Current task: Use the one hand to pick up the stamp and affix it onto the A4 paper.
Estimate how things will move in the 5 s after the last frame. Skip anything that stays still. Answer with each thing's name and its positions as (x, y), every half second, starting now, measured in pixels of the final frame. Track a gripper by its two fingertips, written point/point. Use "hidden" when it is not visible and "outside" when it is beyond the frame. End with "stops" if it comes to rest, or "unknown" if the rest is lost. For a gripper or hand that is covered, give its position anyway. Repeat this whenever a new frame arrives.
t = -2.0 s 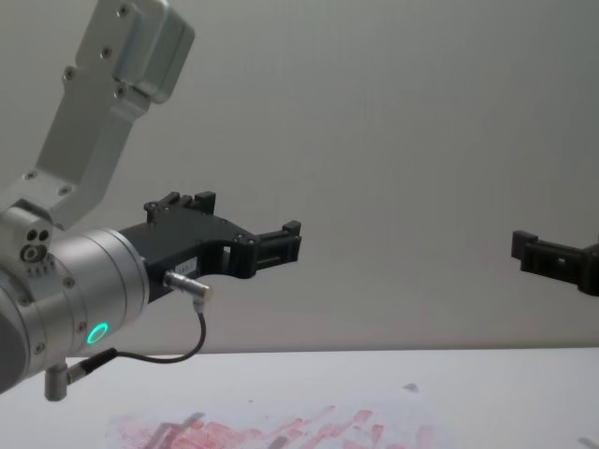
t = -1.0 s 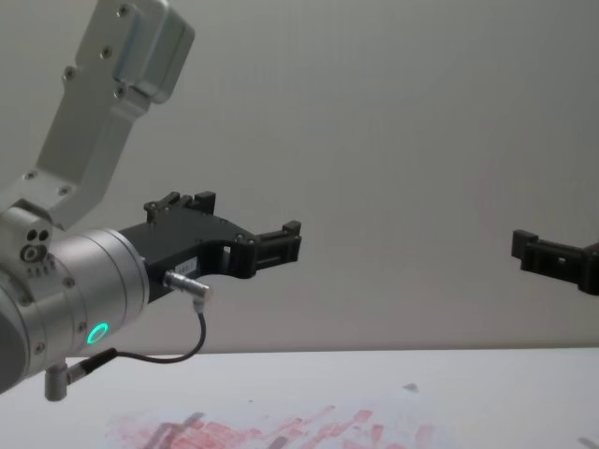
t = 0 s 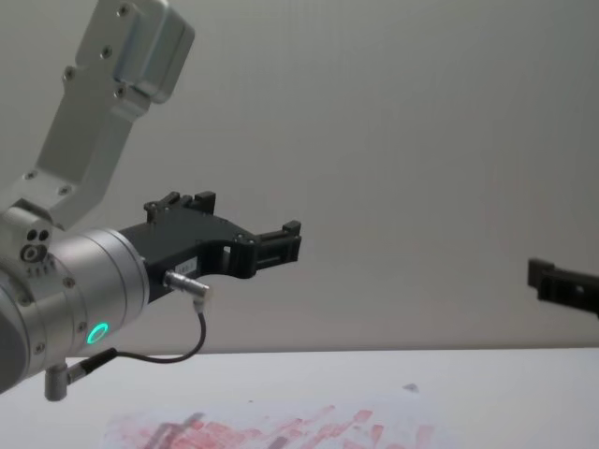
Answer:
wooden stamp: hidden hidden hidden hidden hidden hidden hidden (578, 405) (506, 384) (415, 358) (372, 411)
right gripper: (534, 273)/(597, 247) (575, 367)/(597, 335) outside outside outside outside outside (556, 409)/(577, 394) (484, 387)/(504, 373) (393, 360)/(412, 347) (351, 417)/(372, 401)

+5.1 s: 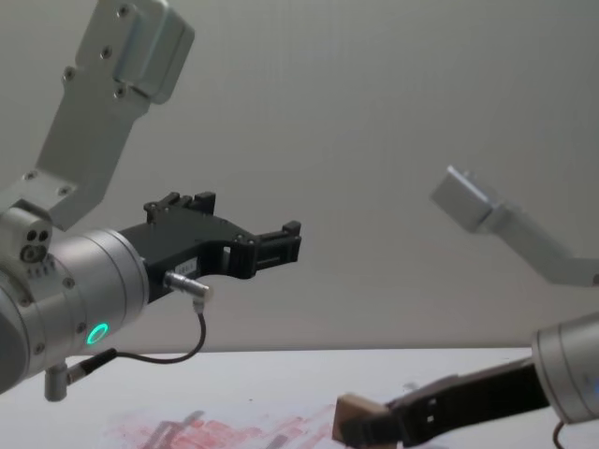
wooden stamp: (366, 426) (365, 447) hidden hidden (415, 406) (502, 379) (561, 370) hidden hidden hidden hidden
right gripper: (345, 432)/(367, 416) (350, 447)/(372, 447) (376, 447)/(398, 447) (383, 447)/(404, 447) (394, 413)/(414, 398) (480, 383)/(501, 368) (537, 373)/(559, 359) outside outside outside outside

